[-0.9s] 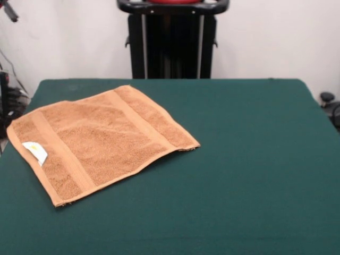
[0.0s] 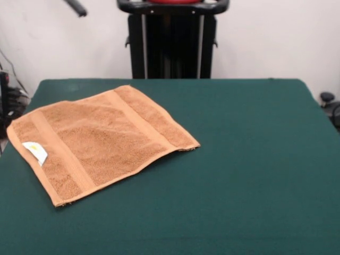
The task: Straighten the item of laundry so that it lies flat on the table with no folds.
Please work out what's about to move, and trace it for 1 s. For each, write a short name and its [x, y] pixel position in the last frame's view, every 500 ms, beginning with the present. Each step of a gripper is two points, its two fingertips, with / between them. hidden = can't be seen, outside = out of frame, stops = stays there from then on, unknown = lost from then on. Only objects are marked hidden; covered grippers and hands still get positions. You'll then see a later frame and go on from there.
black two-finger robot gripper: [83, 15]/[87, 12] [182, 10]/[201, 0] [260, 27]/[285, 11]

